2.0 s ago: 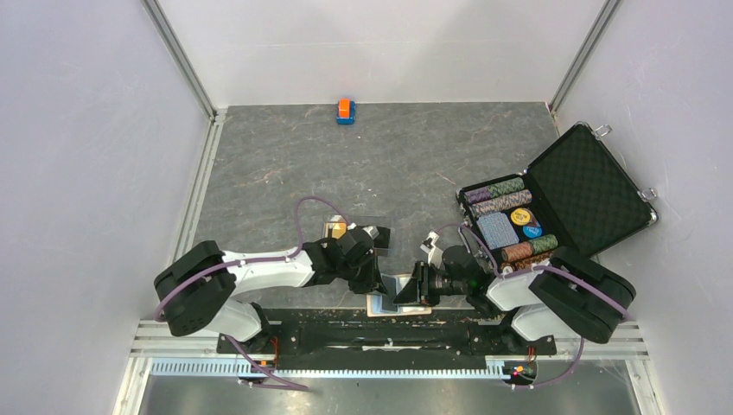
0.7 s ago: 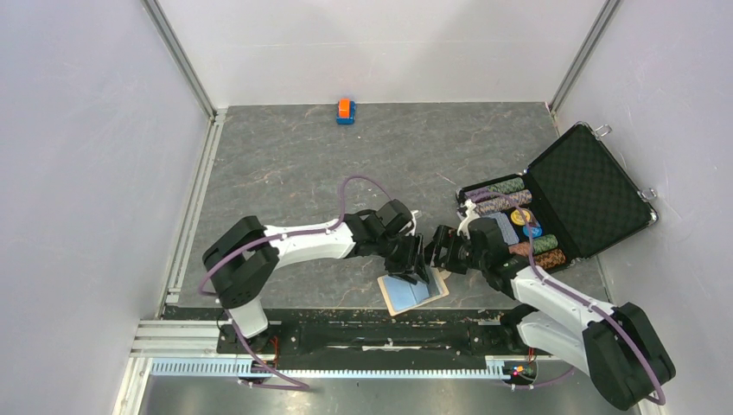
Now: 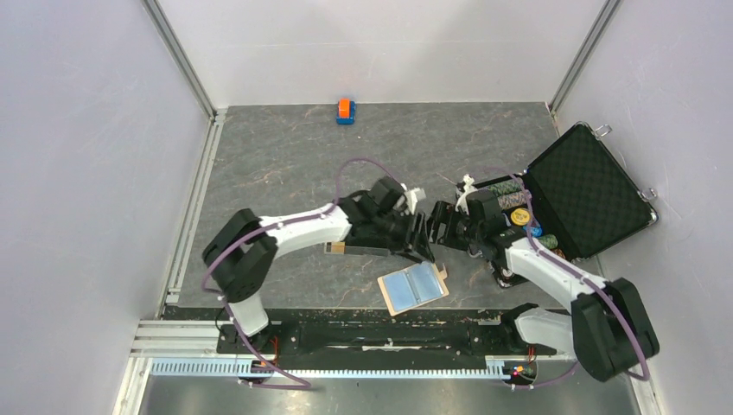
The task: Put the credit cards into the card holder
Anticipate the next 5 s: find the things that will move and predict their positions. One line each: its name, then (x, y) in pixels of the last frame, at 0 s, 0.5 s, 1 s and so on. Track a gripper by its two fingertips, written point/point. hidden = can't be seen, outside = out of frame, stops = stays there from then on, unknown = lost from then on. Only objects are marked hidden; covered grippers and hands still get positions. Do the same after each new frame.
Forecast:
robot's left gripper: (421, 260)/(433, 259) (359, 217)/(370, 212) (340, 234)/(353, 232) (347, 241)/(358, 239) (357, 242)/(365, 240) (367, 242)/(371, 241) (357, 243)/(366, 241) (372, 243)/(378, 242) (372, 239)/(377, 238) (383, 235)/(386, 234) (383, 235)/(383, 235)
robot's right gripper: (417, 235)/(437, 240) (384, 233)/(403, 234) (376, 225)/(395, 222) (381, 233)/(400, 230) (385, 243)/(402, 241) (384, 243)/(400, 242) (384, 243)/(399, 242) (387, 244)/(403, 243) (387, 244)/(403, 243) (386, 246)/(401, 244) (384, 237)/(405, 235)

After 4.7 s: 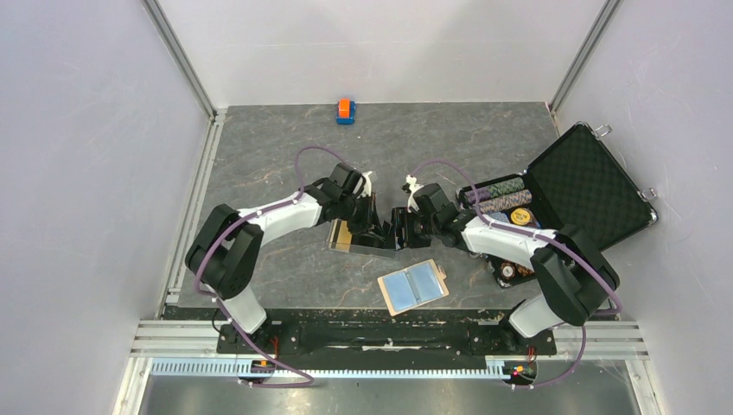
black credit card: (363, 234) (374, 248) (386, 262) (390, 281) (392, 282) (395, 277) (411, 270) (422, 270) (421, 274) (419, 282) (417, 284)
robot's left gripper: (385, 236)/(385, 236) (379, 224)/(379, 224) (376, 251)/(376, 251) (377, 280)/(377, 280) (379, 280)/(379, 280) (371, 269)/(377, 270) (363, 284)/(367, 284) (369, 298)/(371, 298) (376, 296)/(377, 296) (380, 298)/(380, 298) (383, 299)/(383, 299)
robot's right gripper: (385, 245)/(401, 244) (389, 225)/(412, 221) (393, 233)/(407, 223) (397, 266)/(400, 259) (392, 278)/(392, 277) (391, 272)/(391, 272) (418, 262)/(418, 262) (423, 269)/(423, 269) (421, 265)/(421, 265) (419, 276)/(419, 276) (419, 281)/(419, 281)

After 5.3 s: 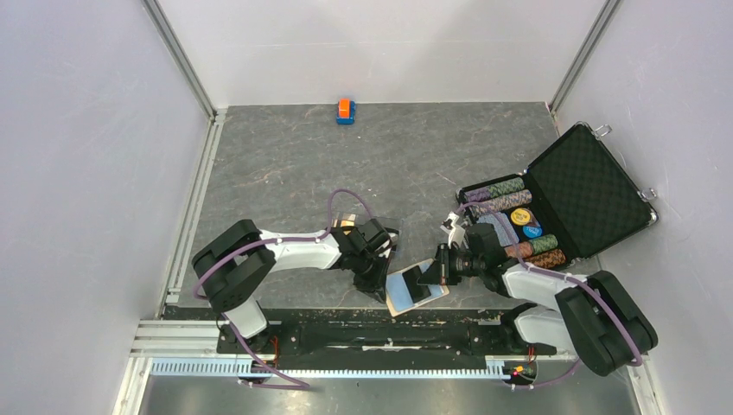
robot's left gripper: (385, 300)/(385, 300) (385, 301)/(385, 301) (386, 302)/(386, 302) (386, 303)/(386, 303) (386, 303)/(386, 303) (387, 303)/(387, 303) (388, 303)/(388, 303) (383, 284)/(390, 286) (365, 240)/(377, 239) (322, 225)/(335, 221) (326, 238)/(331, 237)
robot's right gripper: (418, 281)/(418, 281) (415, 281)/(415, 281) (415, 284)/(415, 284) (412, 284)/(412, 284) (404, 292)/(405, 292) (399, 290)/(407, 290) (400, 292)/(404, 292) (397, 290)/(408, 288) (394, 287)/(413, 283) (394, 282)/(416, 277) (395, 279)/(417, 274)

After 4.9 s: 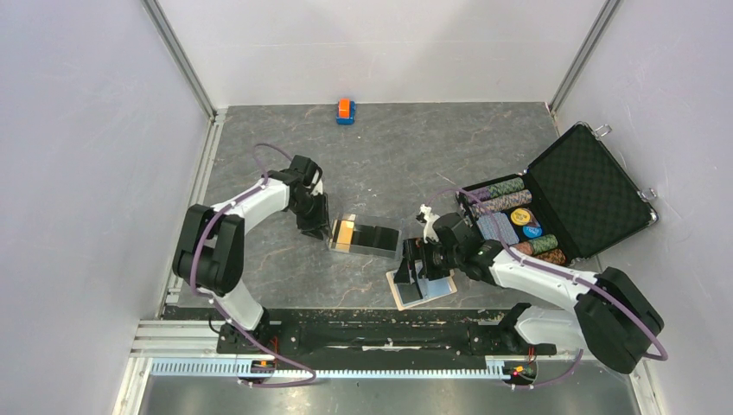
clear plastic card tray: (364, 238) (370, 233) (380, 236) (390, 240) stops
gold credit card: (342, 234) (347, 232) (357, 235) (367, 239) stops
robot's left gripper: (323, 237)/(331, 236) (336, 239)/(336, 239) (355, 245)/(357, 245) (358, 247)/(361, 246) (354, 243)/(356, 242) stops
robot's right gripper: (395, 279)/(417, 275) (395, 274)/(419, 270) (384, 249)/(409, 244) (377, 248)/(401, 243) (370, 244)/(383, 242) (373, 238)/(374, 238) (373, 236)/(373, 236) (366, 239)/(373, 238) (367, 239)/(379, 237) (373, 241)/(373, 241) (371, 241)/(373, 240)

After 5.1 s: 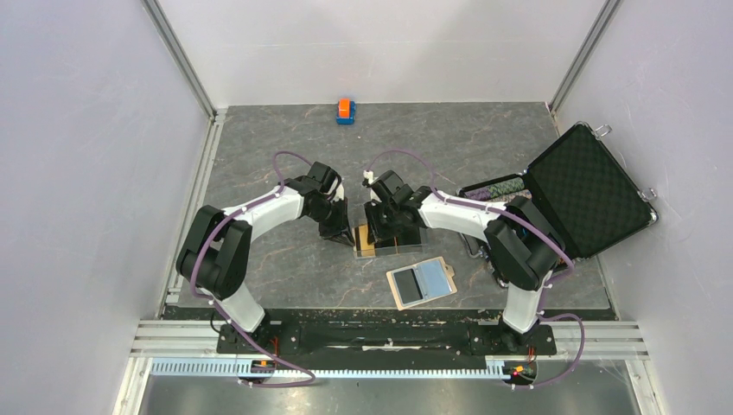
clear plastic card tray: (388, 238) (387, 237) (384, 237) (380, 237) (376, 237) (373, 236) stops
gold credit card: (364, 240) (363, 237) (362, 232) (360, 228) (361, 226) (371, 232) (382, 238) (385, 238) (386, 237) (386, 242) (384, 275)
robot's left gripper: (353, 244)/(353, 244) (353, 244)/(353, 244) (353, 244)/(353, 244) (353, 244)/(353, 244) (337, 237)/(337, 237) (317, 222)/(328, 219) (361, 247)/(367, 244) (382, 240)/(384, 238) (381, 241)/(382, 241) (382, 245)/(382, 245) (377, 281)/(377, 281)
robot's right gripper: (369, 241)/(373, 240) (368, 238)/(368, 238) (354, 237)/(359, 236) (360, 239)/(360, 239) (365, 222)/(365, 222) (388, 220)/(388, 220) (388, 242)/(388, 242) (387, 241)/(387, 241) (389, 240)/(389, 240) (392, 243)/(401, 244) (428, 263)/(456, 260)

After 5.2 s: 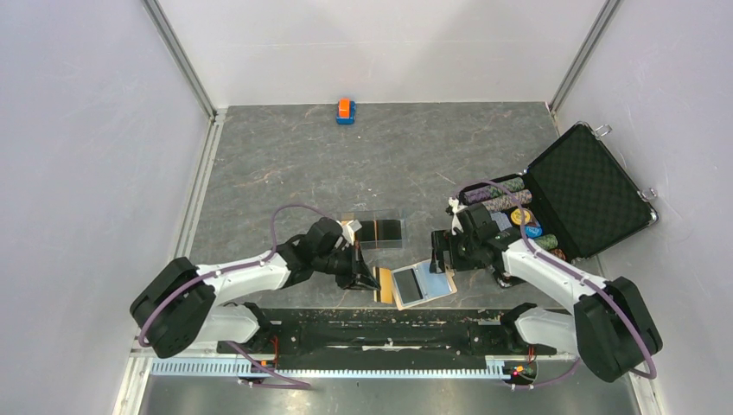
tan card holder with blue sleeves: (420, 283) (405, 289) (396, 291) (395, 292) (394, 292) (394, 293) (395, 296) stops
black credit card: (408, 285) (391, 288) (381, 289) (380, 289) (379, 290) (380, 291) (381, 296) stops
gold credit card: (384, 285) (387, 285) (390, 287) (391, 288) (391, 289) (392, 291) (397, 293) (401, 293) (399, 294) (399, 296) (404, 299)
robot's left gripper: (379, 286)/(379, 286) (382, 286)/(382, 286) (386, 289)/(386, 289) (391, 288)/(391, 288) (390, 290)/(390, 290) (388, 294)/(388, 294) (393, 295)/(393, 295) (398, 295)/(398, 295) (391, 297)/(402, 296) (392, 300)/(404, 300) (398, 303)/(411, 303)
robot's right gripper: (431, 270)/(457, 267) (418, 282)/(436, 282) (411, 288)/(428, 290) stops

